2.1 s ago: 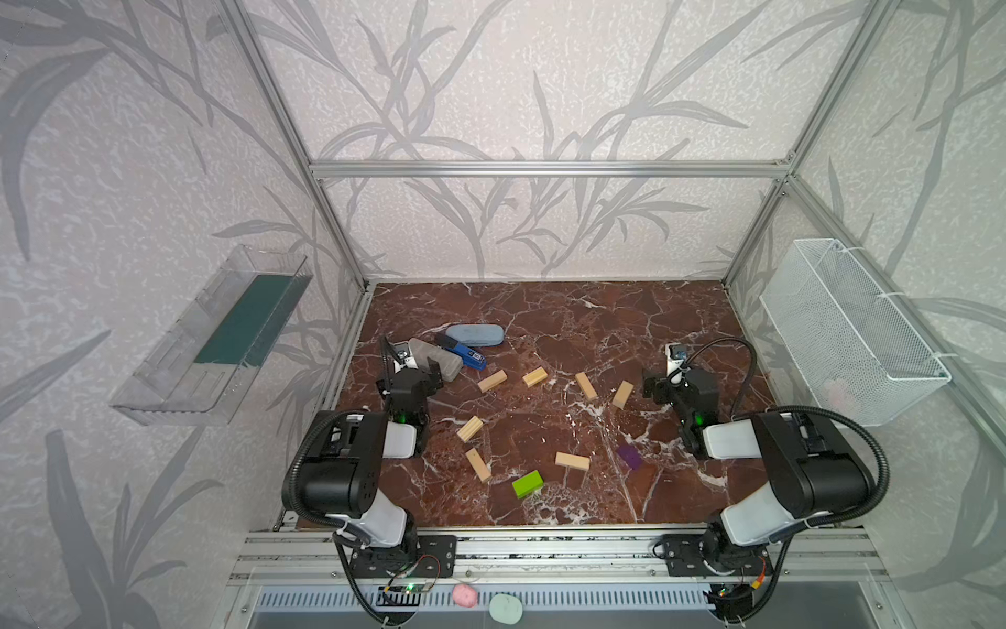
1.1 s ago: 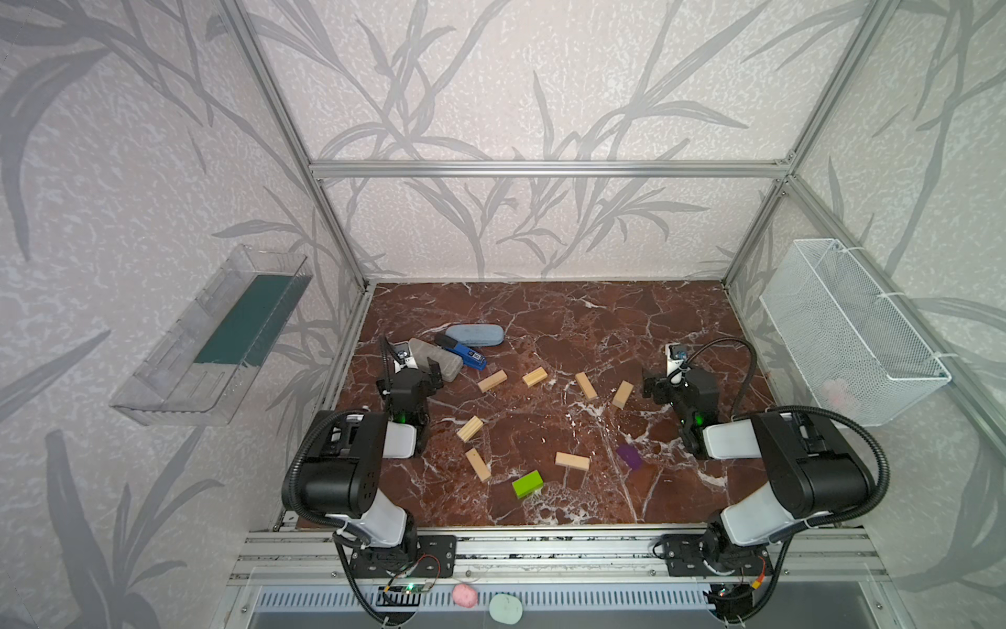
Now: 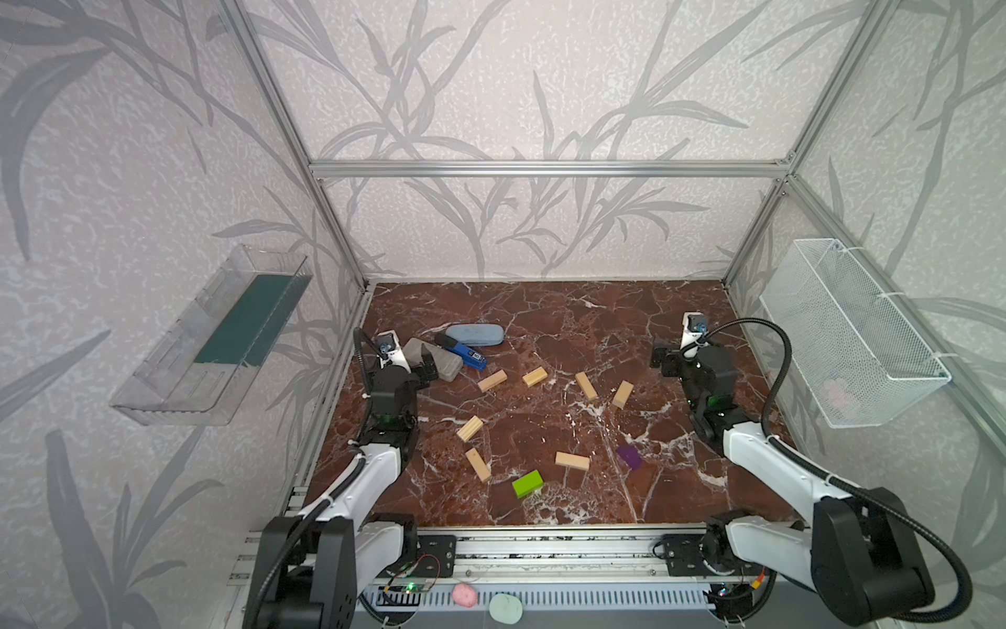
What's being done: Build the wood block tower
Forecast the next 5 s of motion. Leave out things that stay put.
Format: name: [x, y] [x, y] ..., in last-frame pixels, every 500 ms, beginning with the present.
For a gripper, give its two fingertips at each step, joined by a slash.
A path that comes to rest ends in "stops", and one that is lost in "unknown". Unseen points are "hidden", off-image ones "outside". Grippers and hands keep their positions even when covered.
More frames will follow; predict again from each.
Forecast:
robot's left gripper: [383, 353]/[423, 344] [398, 354]/[432, 339] [444, 370]/[476, 360] [498, 370]/[532, 373] [520, 369]/[549, 379] [529, 370]/[552, 379] [534, 369]/[552, 376] [536, 375]/[548, 378] [543, 387]/[551, 387] [539, 413]/[547, 413] [539, 419]/[551, 420]
robot's right gripper: [656, 336]/[699, 336] [640, 363]/[675, 369] [599, 387]/[633, 384] [574, 417]/[605, 404] [572, 416]/[602, 401] [576, 412]/[607, 396] [576, 410]/[608, 395] [577, 410]/[609, 395] [577, 411]/[608, 396] [577, 426]/[605, 407] [577, 427]/[604, 406]

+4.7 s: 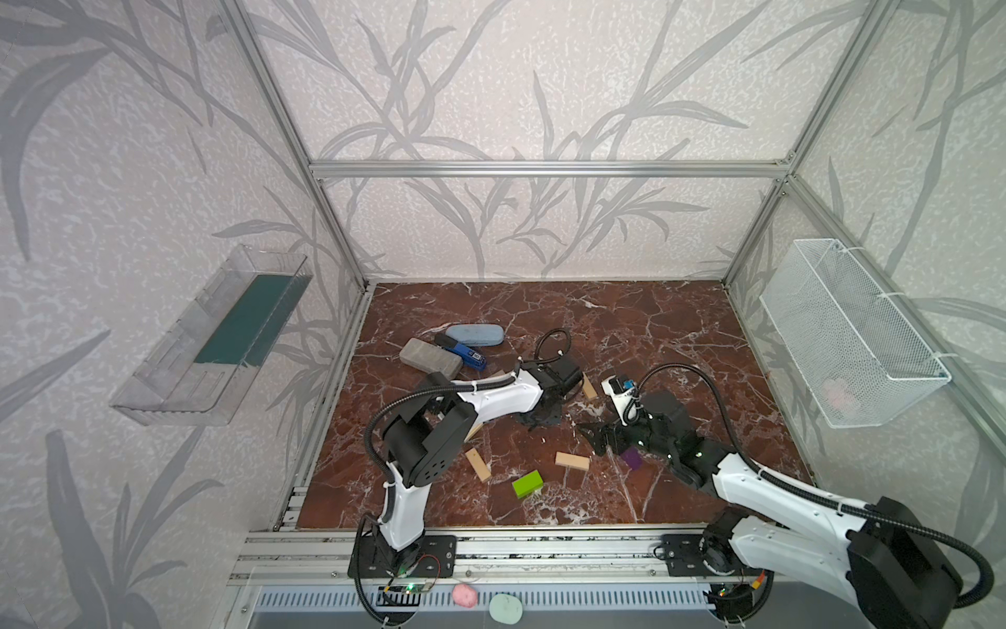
robot's left gripper: [539, 417]/[547, 417] [539, 420]/[552, 420] [538, 420]/[553, 420] [537, 408]/[559, 408] [525, 399]/[549, 399] [508, 394]/[533, 394] [500, 394]/[525, 393] [500, 394]/[525, 392] [500, 393]/[525, 391] [500, 395]/[524, 393] [493, 399]/[517, 396]
robot's right gripper: [577, 427]/[605, 407] [577, 426]/[604, 406] [576, 426]/[604, 405] [582, 420]/[610, 400] [584, 411]/[616, 395] [574, 403]/[606, 391] [573, 386]/[595, 382] [575, 387]/[592, 382] [579, 389]/[591, 386] [578, 396]/[588, 395] [566, 414]/[576, 414]

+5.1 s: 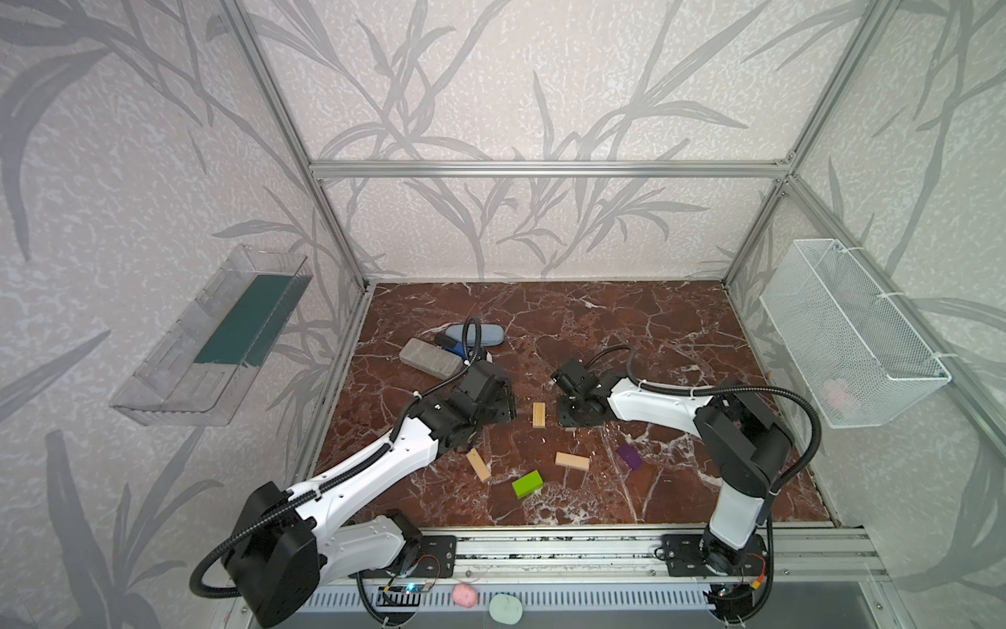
robot's left gripper: [491, 399]/[515, 396] [488, 401]/[513, 398] [489, 401]/[513, 398] [496, 405]/[520, 402] [497, 406]/[521, 403] [497, 407]/[521, 404] [495, 406]/[521, 404] [494, 406]/[520, 404] [494, 406]/[520, 404] [484, 414]/[513, 411] [471, 452]/[500, 442]
robot's right gripper: [563, 417]/[573, 417] [551, 418]/[566, 419] [559, 421]/[574, 422] [561, 421]/[571, 422] [559, 422]/[566, 423] [556, 418]/[561, 419] [552, 417]/[557, 418] [549, 418]/[554, 420] [548, 415]/[553, 417] [548, 398]/[561, 398] [555, 432]/[573, 421]

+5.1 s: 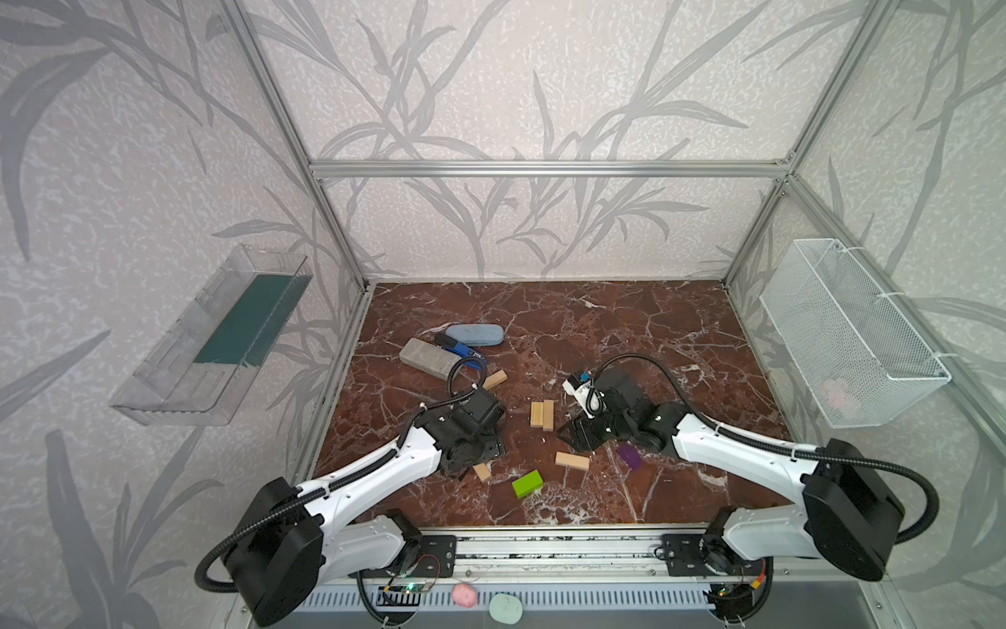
wooden block: [478, 464] [478, 464] [478, 464] [478, 464] [500, 443] [532, 427] [549, 417] stops
robot's left gripper: [472, 454]/[501, 444] [474, 467]/[499, 456] [475, 466]/[492, 459] [482, 462]/[490, 459] [503, 439]/[510, 438] [537, 423]/[544, 423] [554, 414]/[560, 414] stops
robot's right gripper: [556, 436]/[574, 424] [556, 447]/[573, 430] [553, 443]/[570, 426] [554, 442]/[572, 424] [571, 419]/[594, 409] [586, 415]/[610, 411] stops

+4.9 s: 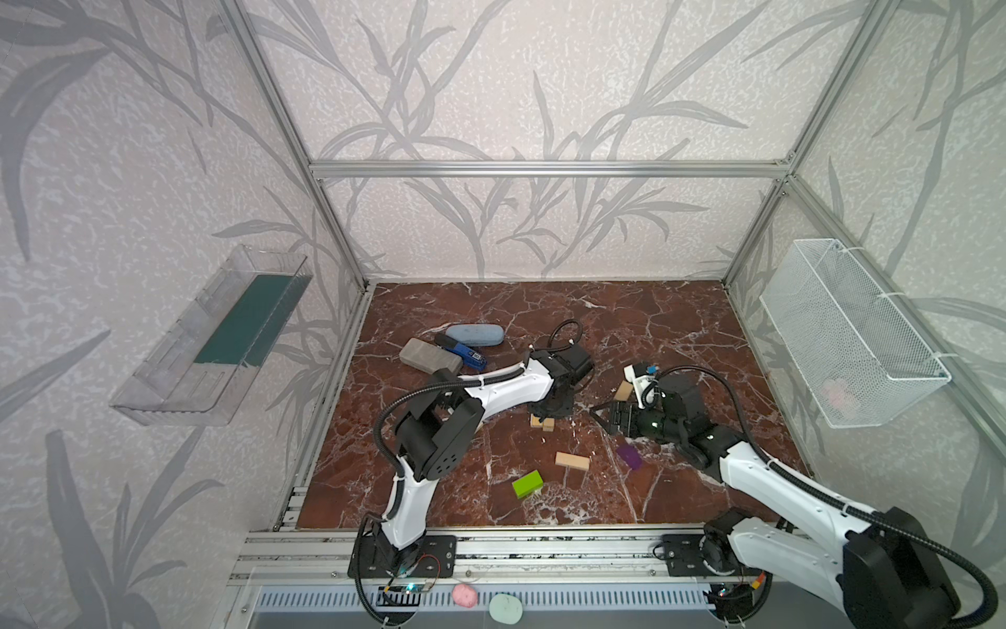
wooden block: hidden hidden [470, 428] [470, 428] [470, 428] [470, 428] [475, 430] [480, 432] [485, 434] [507, 420] [526, 414]
robot's left gripper: [551, 410]/[560, 411] [549, 410]/[561, 411] [548, 409]/[562, 410] [520, 387]/[540, 387] [453, 419]/[477, 412] [464, 413]/[487, 407] [475, 422]/[497, 416] [479, 428]/[493, 427] [486, 429]/[495, 428] [510, 417]/[518, 417] [532, 411]/[540, 411]
robot's right gripper: [591, 411]/[615, 411] [591, 410]/[614, 411] [591, 412]/[614, 412] [583, 411]/[606, 408] [556, 430]/[579, 419] [549, 429]/[570, 413] [549, 427]/[570, 409] [549, 426]/[570, 409] [550, 425]/[571, 409] [557, 414]/[579, 402] [558, 416]/[580, 404]

